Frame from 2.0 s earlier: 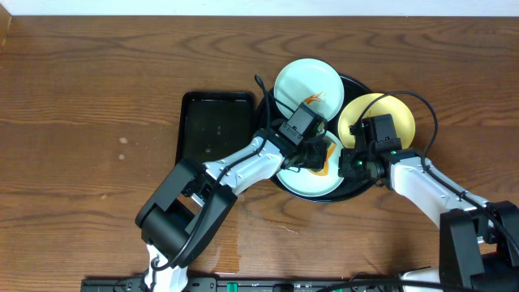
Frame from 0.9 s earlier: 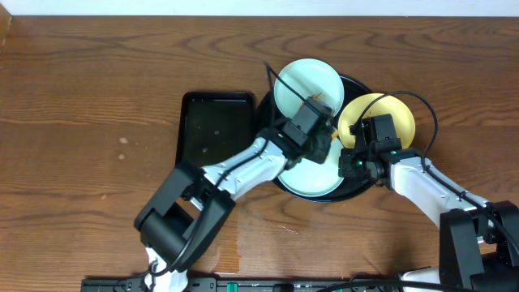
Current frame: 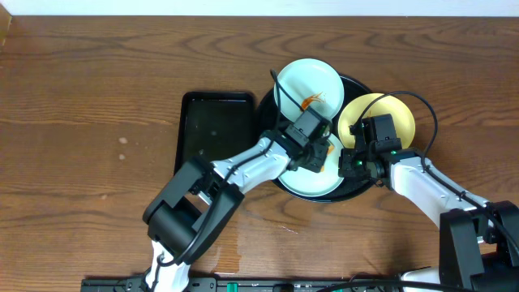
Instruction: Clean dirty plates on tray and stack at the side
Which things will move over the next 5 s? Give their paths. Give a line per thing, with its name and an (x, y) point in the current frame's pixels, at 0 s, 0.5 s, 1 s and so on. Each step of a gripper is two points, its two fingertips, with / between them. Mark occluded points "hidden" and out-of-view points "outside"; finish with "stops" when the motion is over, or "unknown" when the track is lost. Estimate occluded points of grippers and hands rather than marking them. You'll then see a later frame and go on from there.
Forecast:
yellow and green sponge: (322, 156) (300, 152) (308, 164) (309, 164) (314, 162) (316, 163) (306, 159) (284, 147) (259, 140) (218, 130) (217, 133)
robot's left gripper: (314, 155)/(315, 155) (296, 155)/(297, 155) (305, 168)/(307, 168) (308, 168)/(309, 168) (313, 163)/(314, 163) (313, 168)/(315, 168) (299, 162)/(300, 162) (281, 144)/(283, 144) (254, 136)/(255, 136) (212, 126)/(213, 126) (211, 129)/(213, 129)

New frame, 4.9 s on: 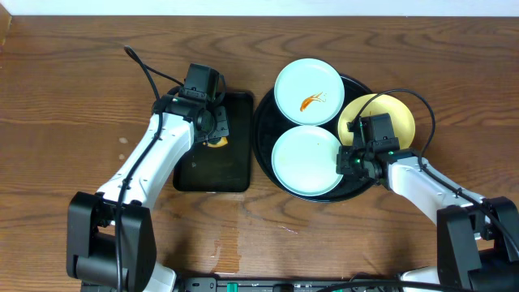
pale green plate: (307, 161) (310, 147) (313, 133) (321, 122) (332, 113) (342, 103) (422, 98) (468, 107) (465, 131) stops
robot's right gripper: (340, 160)/(340, 160) (354, 136)/(354, 136) (356, 105)/(356, 105) (334, 106)/(334, 106) (339, 102)/(339, 102) (375, 98)/(375, 98) (475, 86)/(475, 86) (511, 145)/(511, 145) (493, 151)/(496, 156) (453, 127)/(462, 137) (392, 128)/(403, 133)

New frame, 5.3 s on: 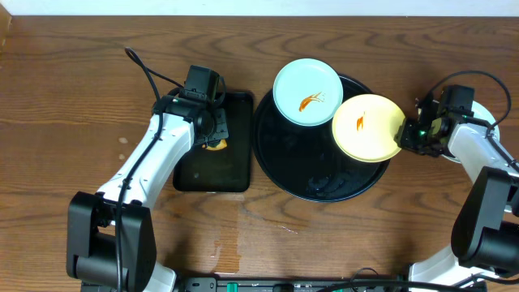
yellow and green sponge: (215, 135) (215, 135) (215, 135) (216, 147) (217, 151) (217, 133) (206, 99) (200, 83) (200, 82) (200, 82) (202, 89)
yellow plate: (370, 128) (367, 140) (340, 150) (324, 160) (324, 157) (324, 151) stops
robot's left gripper: (211, 132)/(213, 132) (211, 132)/(213, 132) (211, 132)/(213, 132) (213, 143)/(215, 143) (213, 149)/(214, 149) (211, 129)/(213, 128) (204, 101)/(206, 101) (193, 84)/(195, 84) stops
robot's right gripper: (397, 139)/(401, 140) (402, 146)/(402, 146) (373, 150)/(373, 150) (358, 157)/(358, 157) (357, 154)/(357, 154) (357, 147)/(357, 147) stops

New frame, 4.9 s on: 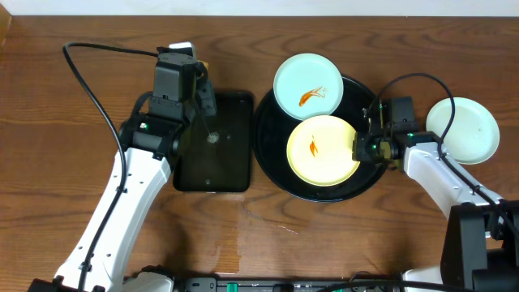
yellow and green sponge: (200, 82) (211, 116) (238, 130) (291, 122) (321, 153) (306, 153) (310, 122) (311, 128) (307, 145) (299, 140) (299, 140)
pale green plate with sauce streak: (308, 87) (308, 87) (308, 87) (308, 87) (308, 87) (313, 86) (315, 85) (315, 85) (315, 85) (335, 90) (335, 90)
yellow plate: (324, 151) (324, 151) (324, 151) (324, 151) (324, 152) (322, 153) (320, 155) (320, 155) (320, 157) (309, 157) (309, 157)
robot's left gripper: (193, 84)/(195, 84) (214, 127)/(216, 127) (230, 122)/(232, 122) (300, 123)/(302, 124) (324, 159)/(326, 159) (294, 141)/(295, 142) (307, 117)/(309, 118) (309, 131)/(311, 132) (301, 146)/(302, 147) (288, 138)/(289, 139) (287, 138)/(289, 139)
robot's right gripper: (357, 147)/(357, 147) (357, 147)/(357, 147) (357, 147)/(357, 147) (358, 148)/(358, 148) (358, 149)/(358, 149) (357, 151)/(357, 151) (356, 151)/(356, 151) (356, 151)/(356, 151) (357, 152)/(357, 152) (355, 155)/(360, 155) (341, 147)/(348, 148)

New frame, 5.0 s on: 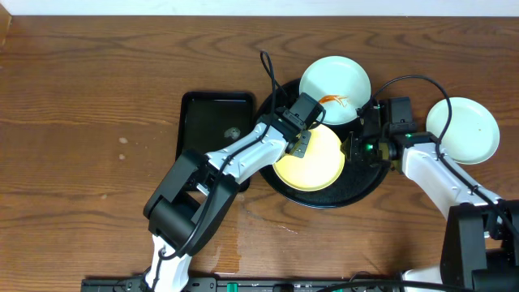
yellow and green sponge: (299, 140) (298, 141) (294, 137) (281, 129) (249, 125) (223, 129) stops
yellow plate: (309, 157) (309, 157) (309, 157) (310, 157) (313, 158) (321, 155) (341, 142) (346, 126) (343, 114) (350, 110) (402, 109)
robot's left gripper: (287, 138)/(289, 139) (286, 139)/(288, 139) (282, 139)/(284, 140) (272, 120)/(274, 120) (229, 122)/(231, 121) (216, 125)/(218, 124) stops
robot's right gripper: (341, 147)/(348, 148) (339, 160)/(343, 161) (342, 160)/(342, 160) (343, 160)/(343, 160) (345, 159)/(345, 159) (354, 148)/(354, 148) (376, 122)/(376, 122) (372, 103)/(372, 103) (368, 85)/(368, 85) (387, 100)/(387, 100) (435, 112)/(435, 112)

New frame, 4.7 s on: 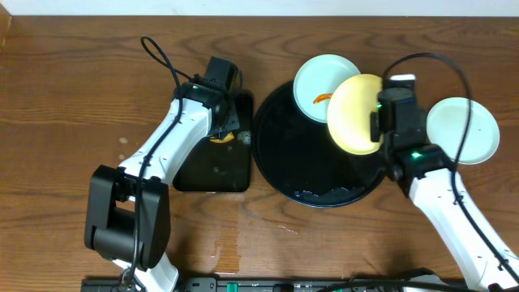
yellow and green sponge: (223, 129) (223, 129) (223, 129) (222, 131) (221, 133) (220, 134) (220, 135) (219, 137) (218, 147) (215, 155) (216, 149)
pale green plate with sauce streak: (328, 88) (328, 88) (328, 88) (328, 88) (328, 88) (328, 88) (328, 89) (324, 110) (320, 128) (319, 132) (318, 132)
yellow plate: (362, 114) (428, 105) (483, 123) (473, 127) (465, 131) stops
robot's left gripper: (217, 125)/(219, 125) (217, 125)/(219, 125) (217, 125)/(219, 125) (217, 125)/(218, 125) (215, 130)/(217, 130) (214, 131)/(216, 131) (214, 131)/(216, 131) (214, 132)/(216, 132) (214, 143)/(216, 143) (203, 153)/(208, 153) (220, 143)/(224, 143)
robot's right gripper: (401, 108)/(401, 108) (473, 122)/(473, 122) outside (502, 137)/(512, 148) (407, 102)/(424, 105) (361, 98)/(378, 99) (352, 104)/(358, 106) (351, 121)/(351, 121) (354, 135)/(354, 135) stops

